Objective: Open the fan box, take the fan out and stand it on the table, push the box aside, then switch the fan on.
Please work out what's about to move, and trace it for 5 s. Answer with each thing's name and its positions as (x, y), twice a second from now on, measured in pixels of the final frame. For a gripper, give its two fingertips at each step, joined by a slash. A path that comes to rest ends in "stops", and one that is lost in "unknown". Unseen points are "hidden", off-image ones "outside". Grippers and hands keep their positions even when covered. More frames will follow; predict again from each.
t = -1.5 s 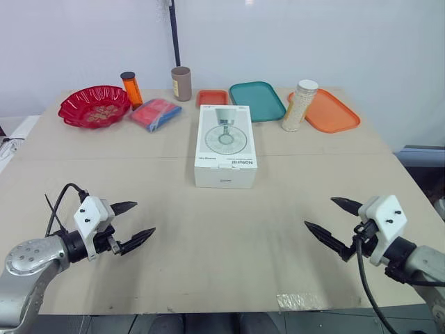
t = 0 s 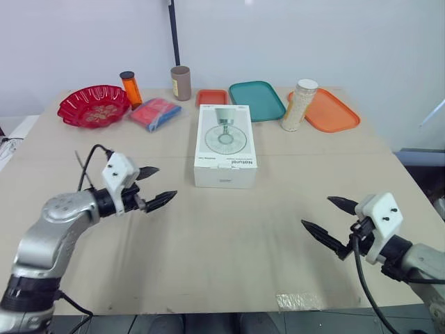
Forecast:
left gripper: (159, 169)/(177, 191) (176, 164)/(187, 180) (193, 158)/(197, 169) (209, 153)/(207, 158) (214, 151)/(211, 156) (217, 152)/(215, 156) (220, 152)/(217, 156) (221, 152)/(218, 156) stops
right gripper: (327, 198)/(300, 220) (322, 198)/(296, 220) (318, 198)/(292, 219) (313, 198)/(287, 219) (297, 176)/(271, 198) (267, 155)/(244, 179) (252, 151)/(231, 172) (252, 150)/(230, 171) (251, 148)/(229, 169) stops

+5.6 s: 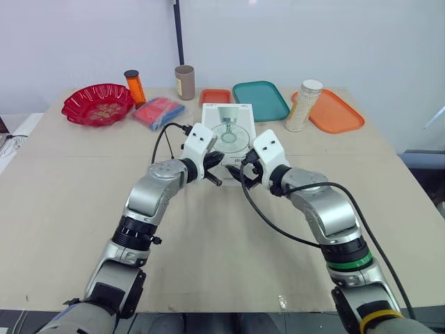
left gripper: (225, 154)/(222, 157) (225, 154)/(223, 157) (222, 153)/(220, 156) (220, 152)/(217, 156) (216, 151)/(213, 155) (212, 150)/(210, 155) (211, 150)/(209, 154) (211, 150)/(209, 154) (206, 147)/(205, 151) (196, 137)/(195, 142) (186, 128)/(185, 132)
right gripper: (249, 145)/(226, 166) (248, 143)/(227, 164) (256, 132)/(231, 154) (262, 148)/(239, 170) (257, 171)/(238, 196) (247, 192)/(233, 219) (253, 182)/(233, 201) (252, 177)/(231, 191) (251, 177)/(229, 192) (249, 181)/(225, 194) (248, 184)/(222, 197)

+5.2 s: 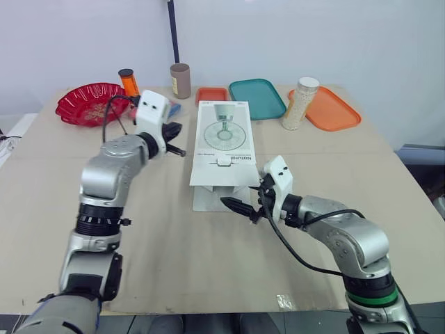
left gripper: (181, 124)/(181, 129) (178, 149)/(180, 152) (183, 141)/(186, 143) (211, 135)/(213, 137) (214, 143)/(215, 146) (217, 149)/(216, 152) (218, 149)/(217, 153) (219, 150)/(218, 153) (218, 150)/(218, 153) (220, 151)/(219, 154) (222, 152)/(220, 154)
right gripper: (248, 186)/(220, 198) (238, 160)/(217, 182) (243, 143)/(220, 157) (245, 148)/(220, 159) (240, 156)/(222, 168) (234, 163)/(222, 175) (227, 166)/(218, 175) (245, 173)/(238, 181) (265, 175)/(262, 182) (265, 168)/(264, 174) (261, 159)/(261, 164)

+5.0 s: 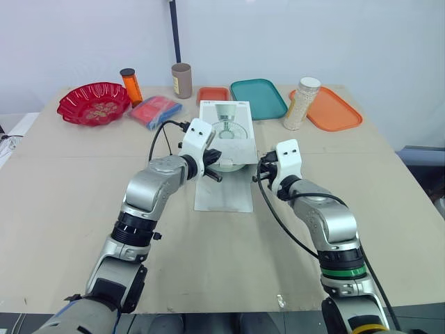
left gripper: (222, 152)/(220, 154) (216, 146)/(215, 148) (207, 143)/(208, 146) (195, 147)/(198, 150) (210, 159)/(213, 161) (218, 165)/(220, 168) (211, 170)/(212, 173) (195, 174)/(196, 176) (182, 174)/(183, 177) (192, 165)/(193, 168) (191, 168)/(191, 171)
right gripper: (261, 159)/(261, 164) (265, 147)/(265, 151) (262, 142)/(261, 145) (247, 145)/(247, 149) (241, 147)/(241, 150) (241, 147)/(241, 150) (239, 147)/(239, 151) stops

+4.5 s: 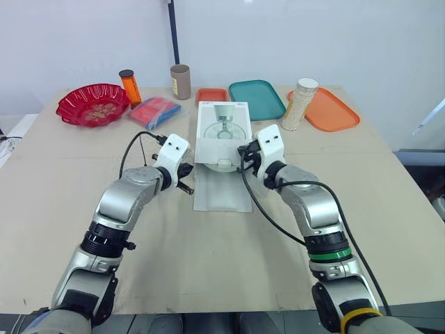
left gripper: (192, 165)/(193, 168) (191, 168)/(191, 171) (197, 174)/(198, 180) (204, 179)/(206, 189) (206, 183)/(207, 193) (205, 186)/(204, 193) (204, 188)/(201, 194) (194, 200)/(192, 205) (213, 188)/(210, 194) (222, 175)/(219, 182) (220, 173)/(217, 181)
right gripper: (238, 148)/(238, 151) (236, 148)/(236, 152) (236, 150)/(236, 153) (235, 152)/(236, 155) (234, 152)/(235, 156) (234, 152)/(234, 156) (233, 152)/(233, 156) (231, 153)/(232, 156) stops

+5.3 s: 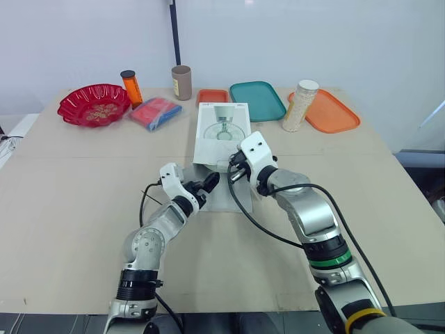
left gripper: (218, 173)/(216, 182) (218, 170)/(216, 179) (220, 169)/(218, 178) (222, 167)/(220, 176) (225, 166)/(222, 174) (225, 164)/(223, 172) (225, 163)/(226, 170) (226, 162)/(227, 168) (225, 162)/(226, 167) (225, 162)/(226, 166) (224, 168)/(225, 172)

